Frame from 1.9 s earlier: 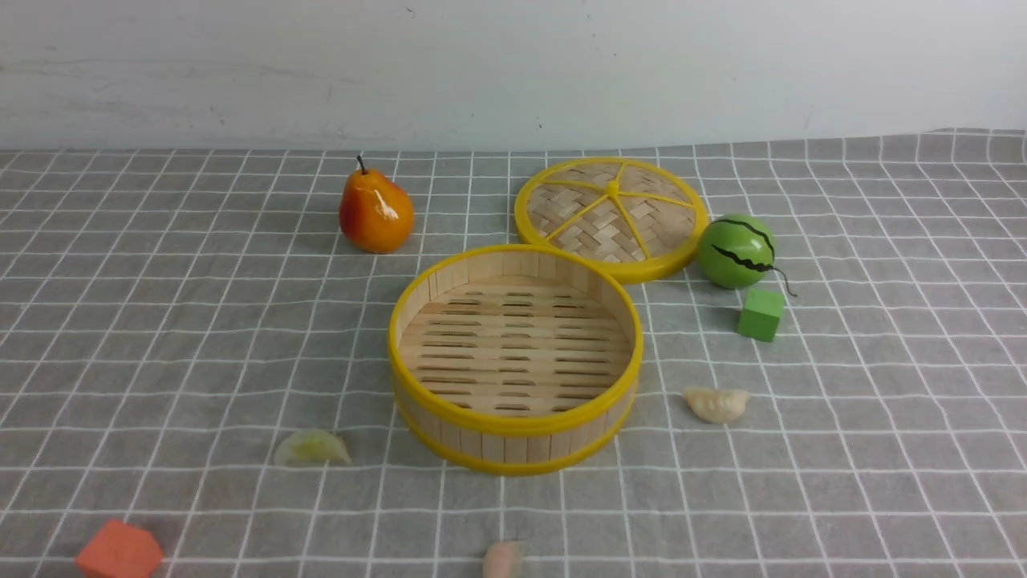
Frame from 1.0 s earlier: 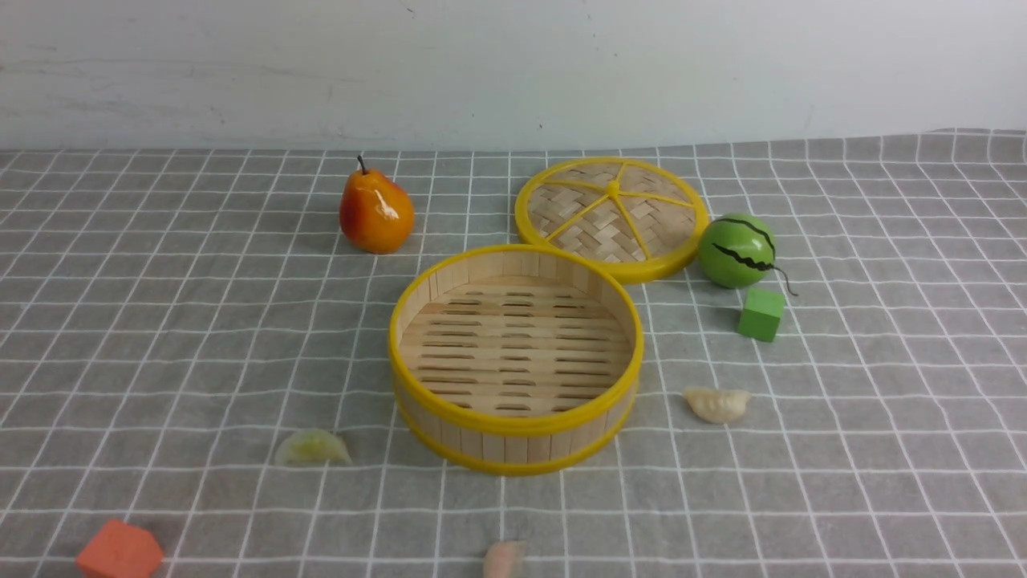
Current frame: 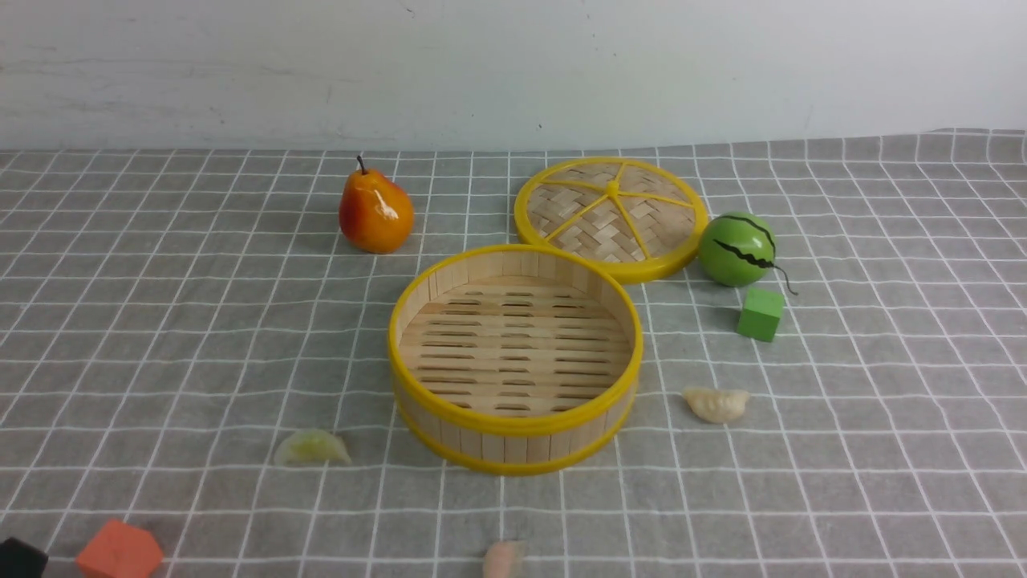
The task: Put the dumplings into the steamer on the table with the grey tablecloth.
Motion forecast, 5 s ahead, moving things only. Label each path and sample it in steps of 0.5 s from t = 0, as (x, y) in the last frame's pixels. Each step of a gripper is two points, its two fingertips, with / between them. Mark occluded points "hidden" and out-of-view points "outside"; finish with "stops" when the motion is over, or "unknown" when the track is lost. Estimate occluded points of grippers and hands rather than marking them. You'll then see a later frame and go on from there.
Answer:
green dumpling: (313, 448) (313, 448) (313, 448) (313, 448) (313, 448) (305, 459) (385, 392) (508, 301) (529, 315) (550, 330) (558, 336)
robot's left gripper: outside/(31, 563) (39, 561)/(25, 532) (74, 465)/(74, 465) (176, 458)/(186, 460) (242, 393)/(309, 422) (305, 440)/(338, 462) (348, 341)/(371, 349) (525, 302)/(548, 307) (541, 323)/(582, 334) (438, 168)/(520, 182) (404, 516)/(483, 539)
robot's right gripper: outside outside (1004, 461)/(1004, 461) (835, 561)/(836, 560) (831, 565)/(833, 563) (830, 562)/(833, 559) (828, 553)/(830, 549) (825, 552)/(829, 548) (827, 558)/(831, 552) stops

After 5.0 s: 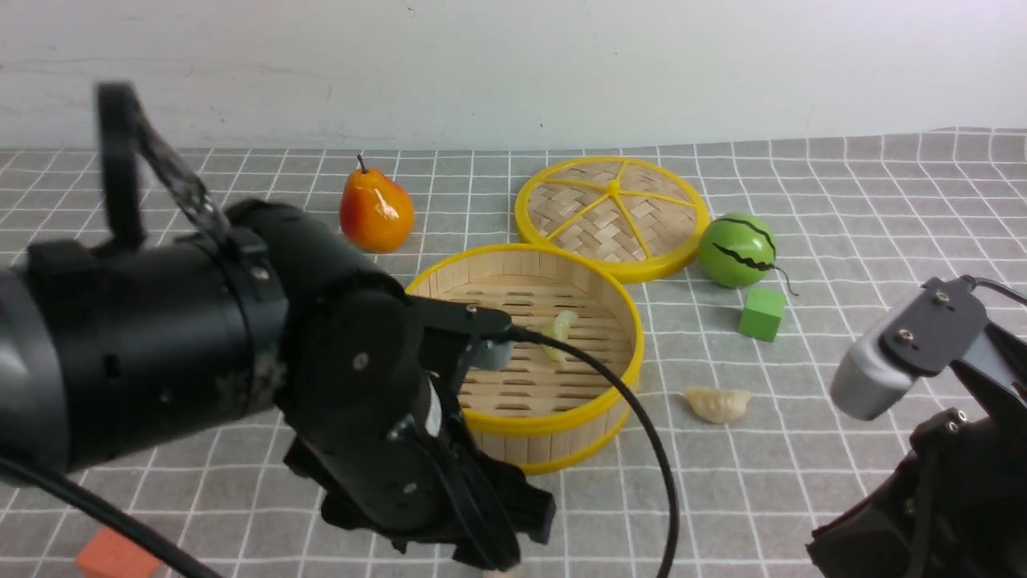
pink dumpling: (502, 562) hidden hidden (467, 299) (464, 352) stops
cream dumpling: (716, 405) (716, 405) (716, 405) (716, 405) (716, 405) (716, 405) (716, 405) (716, 405) (716, 405) (727, 405) (629, 334)
robot's left gripper: (404, 516)/(483, 539) (476, 571)/outside (494, 564)/(517, 573) (464, 289)/(486, 293) (461, 347)/(482, 351) (454, 209)/(503, 214) (338, 165)/(340, 165) (216, 416)/(216, 416) (209, 442)/(209, 442) stops
robot's right gripper: (820, 561)/(826, 554) (820, 562)/(827, 553) (821, 563)/(828, 553) (820, 561)/(828, 551) (849, 516)/(858, 507) (810, 400)/(819, 394) (750, 358)/(761, 353) (736, 384)/(781, 371) (706, 415)/(752, 381) (710, 421)/(728, 396) (637, 317)/(653, 303)

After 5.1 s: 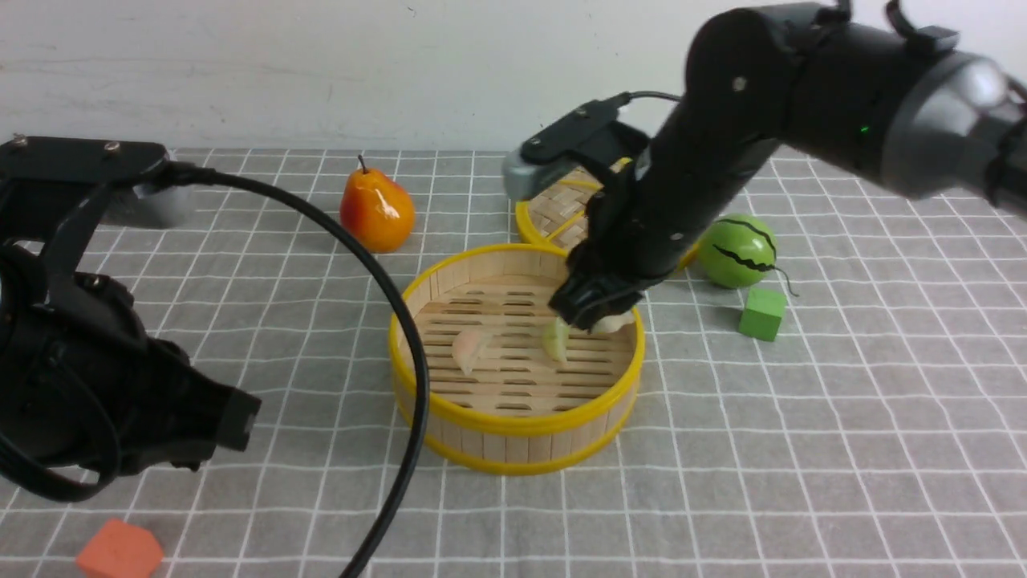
cream dumpling: (603, 316) (533, 379) stops
robot's left gripper: (205, 436)/(205, 436) (121, 544)/(121, 544) outside outside outside outside outside outside outside outside outside
robot's right gripper: (583, 317)/(600, 303) (511, 390)/(535, 370) (540, 302)/(572, 280) (703, 272)/(704, 271) (853, 361)/(854, 360) (854, 374)/(854, 374) outside outside stops

